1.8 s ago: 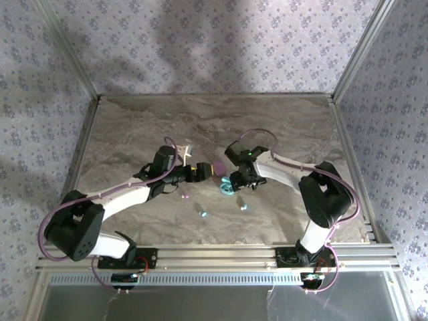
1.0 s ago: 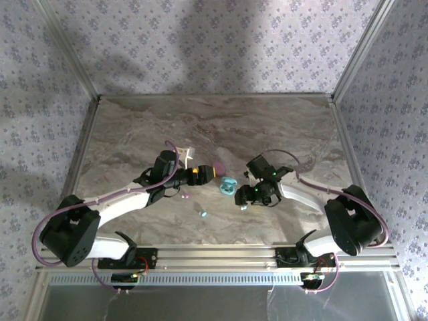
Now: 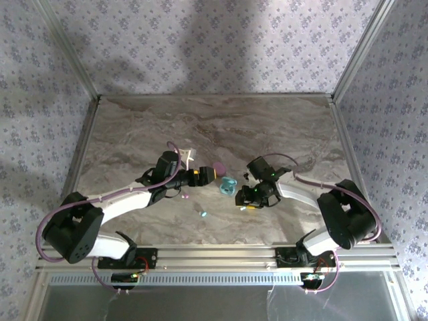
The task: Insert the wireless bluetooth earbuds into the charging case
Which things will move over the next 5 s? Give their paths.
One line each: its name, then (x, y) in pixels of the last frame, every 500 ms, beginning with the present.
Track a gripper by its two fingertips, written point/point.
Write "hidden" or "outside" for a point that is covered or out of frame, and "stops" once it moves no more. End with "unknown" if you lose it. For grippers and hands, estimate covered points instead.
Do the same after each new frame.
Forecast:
teal earbud: (243, 208) (242, 207) (241, 207) (241, 207) (241, 208) (244, 205) (247, 201) (249, 198) (253, 196) (255, 195) hidden
robot's left gripper: (198, 173)/(215, 173) (198, 173)/(215, 173) (198, 173)/(215, 173) (198, 173)/(215, 173) (198, 173)/(215, 173) (199, 177)/(216, 176) (208, 183)/(224, 182) (220, 182)/(234, 182) (224, 185)/(237, 184) (222, 186)/(235, 185) (203, 170)/(218, 172)
robot's right gripper: (237, 204)/(245, 206) (236, 202)/(243, 203) (235, 199)/(242, 199) (237, 204)/(242, 203) (238, 205)/(242, 205) (240, 204)/(243, 203) (247, 196)/(250, 196) (249, 194)/(252, 193) (252, 192)/(255, 192) stops

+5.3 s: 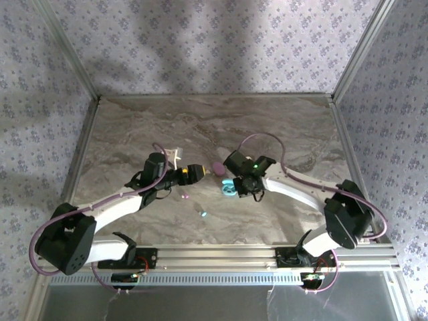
robot's left gripper: (188, 171)/(204, 169) (186, 172)/(202, 169) (186, 172)/(201, 169) (184, 173)/(200, 169) (182, 175)/(198, 171) (181, 176)/(197, 172) stops
robot's right gripper: (245, 189)/(249, 188) (236, 186)/(239, 185) (233, 187)/(236, 185) (232, 186)/(235, 184) (232, 186)/(235, 184) (231, 187)/(234, 185) (231, 187)/(234, 185) (231, 188)/(235, 185) stops

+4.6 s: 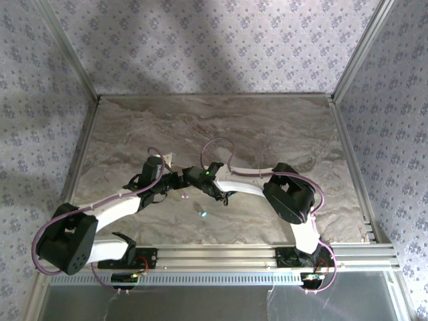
robot's left gripper: (180, 178)/(196, 174) (180, 178)/(197, 174) (181, 167)/(196, 166) (181, 169)/(198, 171) (189, 175)/(206, 175) (185, 170)/(200, 167) (185, 170)/(200, 166) (186, 171)/(202, 168) (188, 180)/(199, 179) (189, 197)/(194, 196) (188, 204)/(192, 204)
robot's right gripper: (228, 190)/(234, 186) (228, 190)/(234, 186) (232, 189)/(245, 185) (240, 194)/(259, 192) (232, 198)/(255, 193) (227, 200)/(248, 192) (231, 194)/(253, 187) (232, 191)/(255, 185) (234, 192)/(252, 191) (221, 207)/(229, 208) (205, 210)/(211, 212)

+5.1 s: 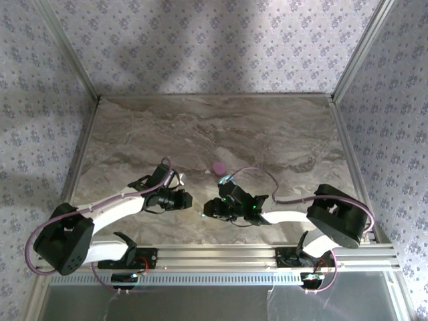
teal earbud: (203, 214) hidden hidden (199, 214) (199, 214) (198, 214) (198, 214) (199, 214) (209, 210) (229, 197) (236, 191)
robot's left gripper: (188, 205)/(192, 204) (187, 205)/(192, 204) (187, 206)/(191, 205) (186, 207)/(191, 206) (185, 208)/(190, 207) (185, 207)/(190, 207) (184, 209)/(189, 208) (183, 208)/(190, 207) (182, 204)/(194, 202) (188, 177)/(205, 177) (192, 173)/(210, 175)
robot's right gripper: (204, 211)/(210, 212) (200, 213)/(206, 215) (200, 211)/(205, 213) (199, 209)/(204, 211) (198, 209)/(202, 211) (197, 210)/(202, 211) (197, 211)/(201, 211) (198, 211)/(201, 211) (208, 206)/(212, 206) (229, 191)/(233, 192) (233, 185)/(237, 186)

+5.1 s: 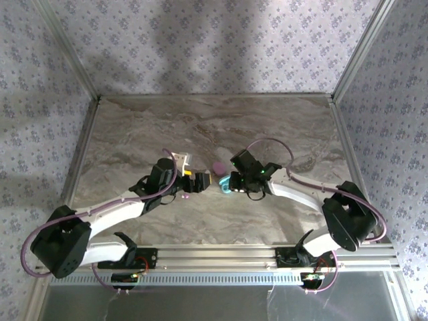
robot's left gripper: (192, 174)/(209, 177) (189, 171)/(207, 174) (189, 171)/(207, 175) (189, 171)/(207, 175) (189, 171)/(208, 175) (189, 171)/(208, 174) (190, 170)/(208, 174) (190, 170)/(208, 176) (197, 176)/(215, 182) (212, 174)/(225, 178) (217, 166)/(221, 166)
robot's right gripper: (232, 185)/(237, 185) (227, 183)/(232, 184) (226, 183)/(231, 183) (225, 183)/(230, 183) (225, 184)/(230, 184) (224, 184)/(230, 184) (222, 184)/(229, 184) (231, 176)/(243, 177) (249, 177)/(263, 182) (245, 188)/(253, 191) (235, 195)/(235, 195)

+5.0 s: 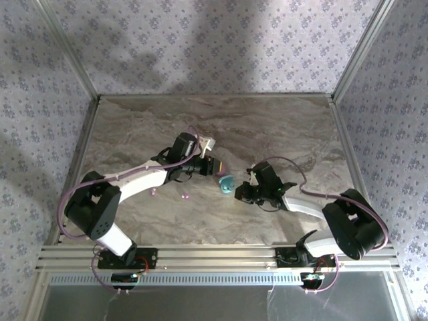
teal charging case: (227, 185) (227, 185) (227, 185) (228, 186) (228, 187) (228, 187) (228, 187) (228, 187) (233, 184) (246, 176) (259, 169)
robot's left gripper: (217, 166)/(221, 166) (218, 170)/(222, 170) (219, 174)/(222, 174) (222, 177)/(225, 178) (221, 181)/(224, 181) (208, 166)/(220, 172) (180, 170)/(199, 178) (181, 170)/(201, 176) (181, 170)/(201, 176) (184, 172)/(203, 177) (185, 172)/(204, 177)
robot's right gripper: (235, 195)/(235, 195) (236, 195)/(236, 195) (238, 194)/(238, 194) (237, 192)/(237, 192) (238, 192)/(238, 192) (239, 185)/(250, 188) (229, 186)/(252, 185) (219, 189)/(239, 181) (223, 188)/(236, 183) (242, 182)/(255, 180) (259, 164)/(272, 164)

